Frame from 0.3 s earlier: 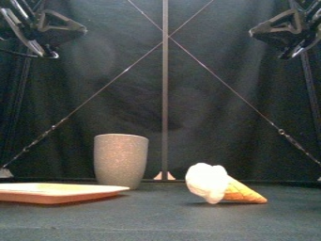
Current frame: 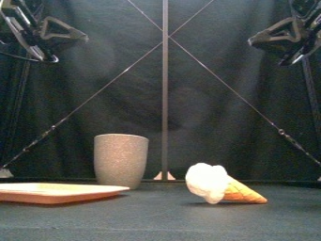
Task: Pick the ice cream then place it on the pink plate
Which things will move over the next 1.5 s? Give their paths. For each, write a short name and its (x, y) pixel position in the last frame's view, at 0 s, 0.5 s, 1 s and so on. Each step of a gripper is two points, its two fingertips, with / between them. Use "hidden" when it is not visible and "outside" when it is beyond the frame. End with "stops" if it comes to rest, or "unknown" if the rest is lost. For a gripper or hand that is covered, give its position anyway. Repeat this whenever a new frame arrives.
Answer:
right gripper: (248, 41)/(250, 42) (244, 36)/(248, 41) (227, 108)/(227, 108) (213, 165)/(210, 161)

